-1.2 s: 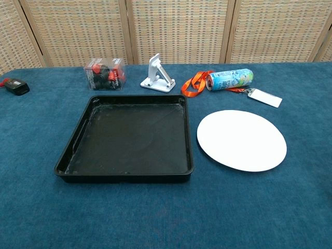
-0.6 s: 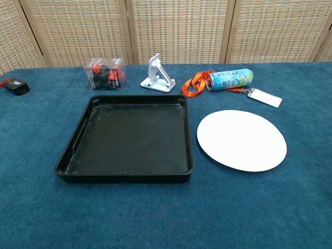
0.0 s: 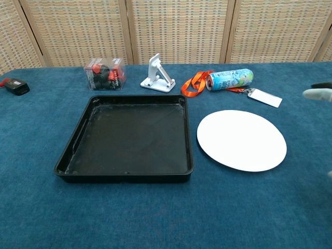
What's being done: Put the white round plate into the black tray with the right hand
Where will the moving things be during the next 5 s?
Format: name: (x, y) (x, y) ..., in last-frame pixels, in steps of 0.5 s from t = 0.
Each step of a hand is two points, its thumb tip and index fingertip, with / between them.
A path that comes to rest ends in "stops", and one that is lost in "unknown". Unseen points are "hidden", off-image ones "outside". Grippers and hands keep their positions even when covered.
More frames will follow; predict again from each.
white round plate: (242, 141) (242, 141) (242, 141) (241, 140) (240, 136) (240, 134) (241, 131) (243, 127) (247, 118) (244, 102) (215, 85)
right robot hand: (329, 174)/(304, 94) (272, 176)/(252, 124) (261, 176)/(244, 132) (256, 173)/(241, 133) (253, 164)/(242, 134) (253, 158)/(247, 141) (253, 153)/(253, 144) (253, 147)/(257, 143) (255, 136)/(261, 132) (251, 121)/(257, 117) (223, 105)/(229, 100)

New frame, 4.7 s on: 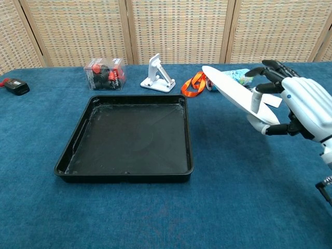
white round plate: (241, 96) (197, 77) (154, 95) (130, 102) (118, 114) (123, 127) (122, 129) (123, 134) (126, 139) stops
right robot hand: (248, 116)/(254, 112) (206, 97)/(212, 92) (160, 115)/(165, 110) (136, 120)/(141, 115) (123, 130)/(122, 114) (125, 140)/(113, 101) (123, 146)/(106, 99) (125, 160)/(103, 114) (141, 158)/(115, 112) (199, 136)/(176, 78) (267, 124)/(248, 53)

